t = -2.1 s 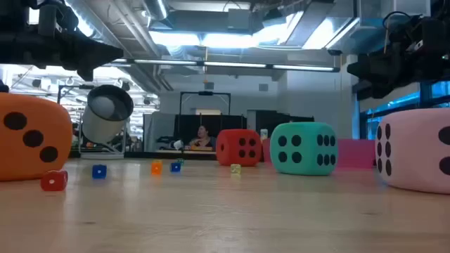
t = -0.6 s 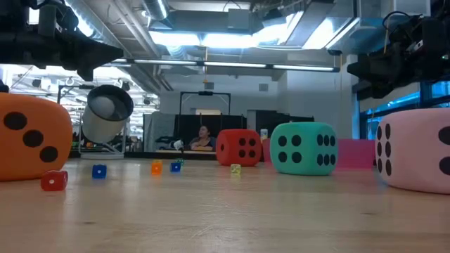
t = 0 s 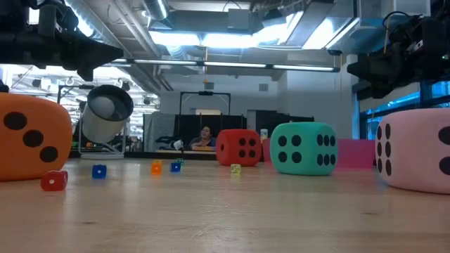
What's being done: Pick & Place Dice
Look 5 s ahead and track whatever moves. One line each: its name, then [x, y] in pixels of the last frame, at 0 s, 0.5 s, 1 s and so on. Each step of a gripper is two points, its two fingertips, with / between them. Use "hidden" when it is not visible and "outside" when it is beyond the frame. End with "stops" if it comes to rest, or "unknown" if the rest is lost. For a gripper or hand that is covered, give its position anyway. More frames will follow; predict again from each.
robot's left gripper: [125, 60]/[125, 60] [125, 60]/[125, 60] [125, 60]/[125, 60] [125, 57]/[125, 57] [125, 55]/[125, 55] [125, 50]/[125, 50] [125, 52]/[125, 51] [125, 61]/[125, 61] [124, 66]/[124, 65] [125, 67]/[125, 66] [127, 75]/[127, 74]
robot's right gripper: [348, 68]/[348, 70] [348, 68]/[348, 70] [348, 68]/[348, 70] [348, 68]/[348, 69] [353, 48]/[348, 56] [346, 44]/[330, 73] [318, 22]/[300, 48] [315, 26]/[299, 52] [308, 56]/[297, 81] [328, 104]/[319, 120] [329, 122]/[320, 135]

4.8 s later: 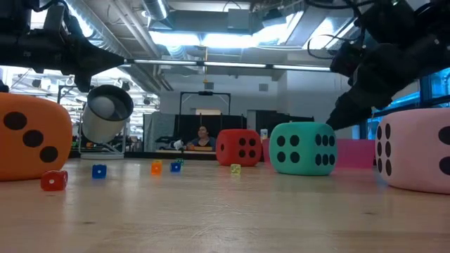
large green die: [303, 148] [300, 148] [300, 148] [300, 148] [300, 148] [301, 148] [300, 148] [298, 146] [313, 130] hidden [399, 147]
robot's left gripper: [125, 69]/[125, 69] [131, 71]/[131, 69] [152, 58]/[151, 54] [194, 93]/[194, 91] [229, 122]/[230, 121] [254, 135]/[256, 135] [267, 143]/[268, 142] [265, 145]/[267, 145] [262, 151]/[263, 150] [270, 139]/[272, 139] [270, 140]/[271, 140]
robot's right gripper: [332, 120]/[323, 134] [319, 103]/[311, 114] [317, 107]/[307, 113] [349, 142]/[339, 141] [339, 140]/[330, 142] [335, 147]/[327, 150] [320, 159]/[312, 163] [314, 150]/[306, 156] [311, 132]/[301, 141] [288, 89]/[278, 108] [298, 92]/[288, 108]

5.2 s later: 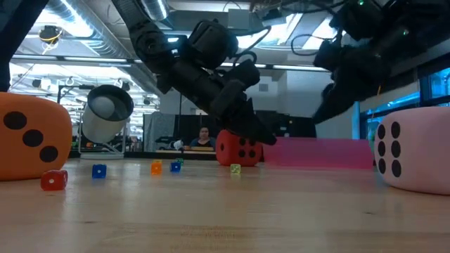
large green die: [399, 147] hidden hidden [394, 147] [382, 148] [371, 150] [358, 150] [349, 150] stops
robot's right gripper: [318, 116]/[312, 124] [347, 94]/[345, 99] [390, 112]/[391, 111] [429, 116]/[429, 115] [434, 124]/[434, 124] [425, 135]/[425, 135] [364, 114]/[364, 114] [357, 104]/[359, 106] [356, 106]/[360, 111] [371, 119]/[364, 121] [374, 135]/[356, 127]

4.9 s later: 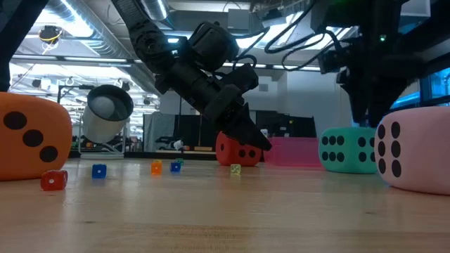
large green die: [349, 150] [349, 150] [348, 149] [348, 149] [349, 147] [351, 145] [348, 139] [332, 113] [309, 101] [298, 114] [294, 132]
robot's left gripper: [266, 145]/[267, 145] [266, 145]/[267, 145] [266, 146]/[266, 146] [266, 146]/[266, 146] [266, 146]/[266, 146] [266, 146]/[266, 146] [266, 146]/[266, 146] [265, 146]/[266, 146] [267, 122]/[267, 121] [243, 105]/[242, 102] [242, 106]/[240, 103]
robot's right gripper: [374, 129]/[358, 124] [365, 146]/[348, 129] [363, 158]/[348, 137] [360, 153]/[351, 141] [363, 139]/[355, 131] [361, 137]/[356, 131] [361, 131]/[356, 127] [340, 99]/[339, 97] [318, 85]/[318, 85] [299, 101]/[299, 101] [295, 116]/[295, 116]

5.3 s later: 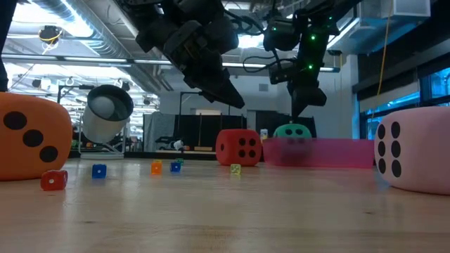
robot's left gripper: [242, 105]/[240, 103] [242, 106]/[240, 104] [242, 107]/[240, 104] [242, 107]/[240, 104] [242, 107]/[240, 104] [242, 107]/[240, 105] [241, 107]/[240, 105] [237, 108]/[235, 106] [197, 90]/[195, 88] [184, 58]/[183, 55] [189, 68]/[188, 66]
robot's right gripper: [294, 118]/[294, 117] [290, 116]/[289, 115] [292, 109]/[290, 106] [295, 114]/[295, 114] [295, 124]/[295, 124] [291, 138]/[291, 138] [279, 117]/[279, 117] [268, 92]/[268, 103] [267, 63]/[267, 74] [291, 22]/[292, 37] [282, 36]/[282, 58]

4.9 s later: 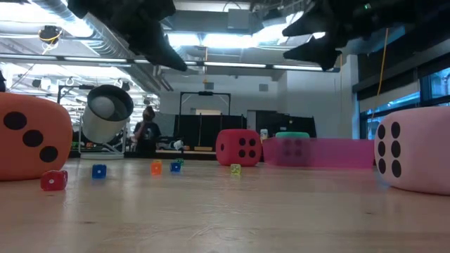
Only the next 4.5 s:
robot's left gripper: [186, 70]/[185, 68] [195, 61]/[196, 60] [214, 78]/[219, 77] [234, 109]/[241, 113] [248, 109]/[259, 116] [246, 119]/[258, 127] [236, 132]/[247, 145] [241, 120]/[250, 136] [241, 118]/[250, 132] [230, 130]/[239, 143]
robot's right gripper: [283, 34]/[283, 56] [282, 41]/[282, 60] [283, 52]/[285, 67] [295, 74]/[301, 74] [318, 80]/[321, 85] [325, 77]/[324, 83] [329, 87]/[327, 91] [330, 89]/[328, 93] [332, 92]/[329, 96] [333, 93]/[330, 97]

